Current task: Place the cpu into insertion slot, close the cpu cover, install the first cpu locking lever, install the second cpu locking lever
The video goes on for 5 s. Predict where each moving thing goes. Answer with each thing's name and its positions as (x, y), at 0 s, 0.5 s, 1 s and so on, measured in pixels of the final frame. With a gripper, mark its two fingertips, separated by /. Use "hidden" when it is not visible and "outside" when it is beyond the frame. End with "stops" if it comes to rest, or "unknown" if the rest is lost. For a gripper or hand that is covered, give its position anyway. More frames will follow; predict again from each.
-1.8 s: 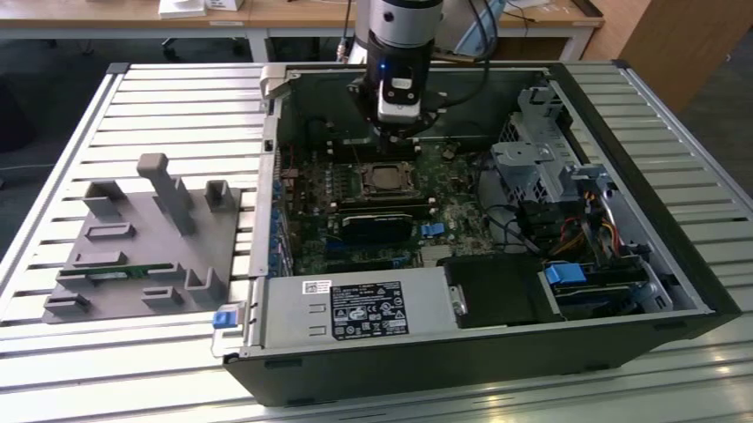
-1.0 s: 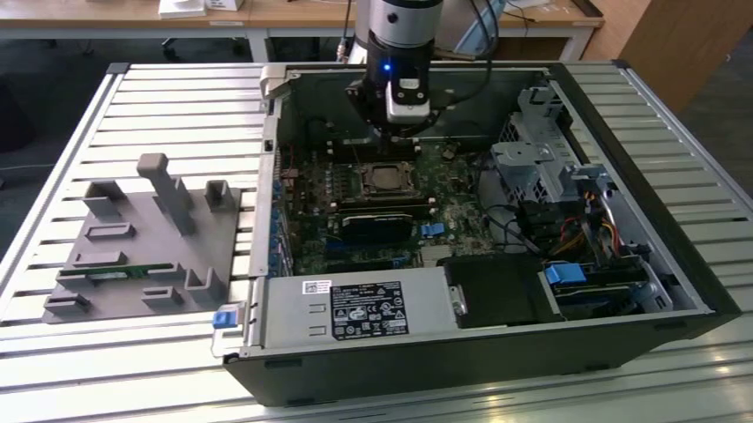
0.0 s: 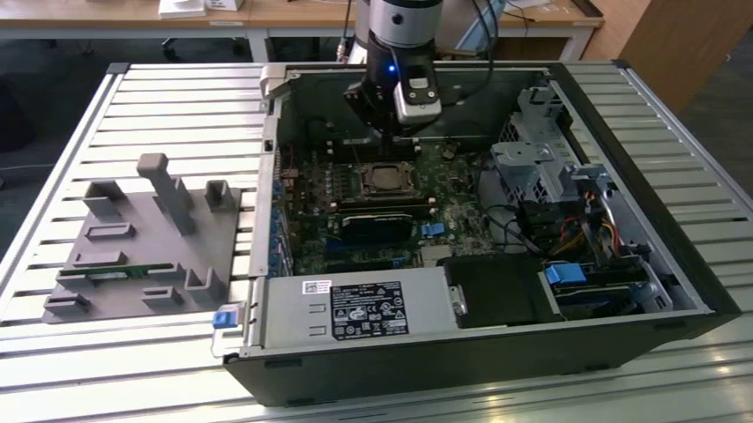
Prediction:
gripper: (386, 158)/(385, 158) (387, 158)/(385, 158) (389, 158)/(387, 158) (391, 155)/(390, 155) (390, 153)/(388, 152) (389, 153)/(387, 153) (388, 153)/(387, 153) (382, 153)/(381, 153) (377, 155)/(376, 155) (371, 156)/(370, 156) (362, 157)/(361, 157)

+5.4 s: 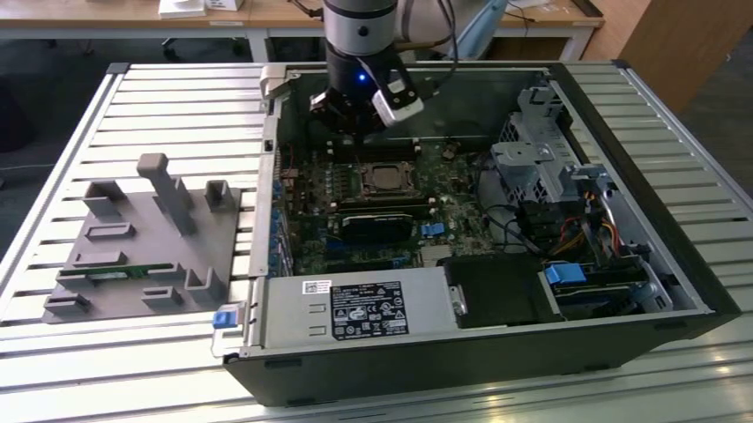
gripper: (358, 157)/(357, 157) (353, 157)/(352, 157) (350, 156)/(349, 156) (346, 155)/(345, 155) (343, 153)/(342, 153) (342, 149)/(341, 149) (342, 148)/(341, 148) (346, 148)/(345, 148) stops

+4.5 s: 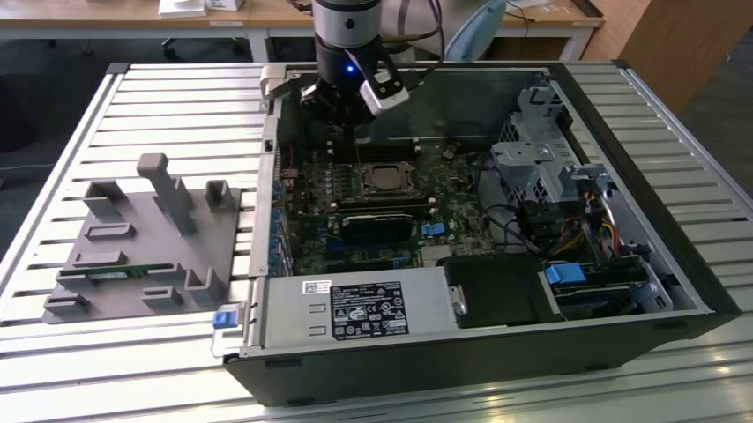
metal cpu locking lever: (356, 149) (358, 149) (359, 148) (361, 148) (367, 151) (373, 153) (379, 155) stops
gripper: (349, 148)/(347, 148) (350, 148)/(349, 148) (352, 148)/(351, 148) (355, 148)/(354, 148) (360, 148)/(358, 148) (363, 148)/(362, 148) stops

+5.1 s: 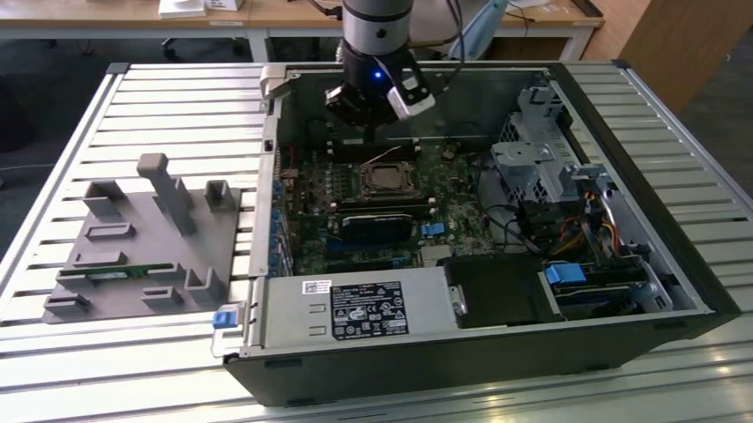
gripper: (369, 147)/(367, 147) (370, 147)/(369, 147) (371, 147)/(370, 147) (374, 147)/(373, 147) (374, 149)/(373, 149) (375, 152)/(374, 152) (378, 153)/(377, 153) stops

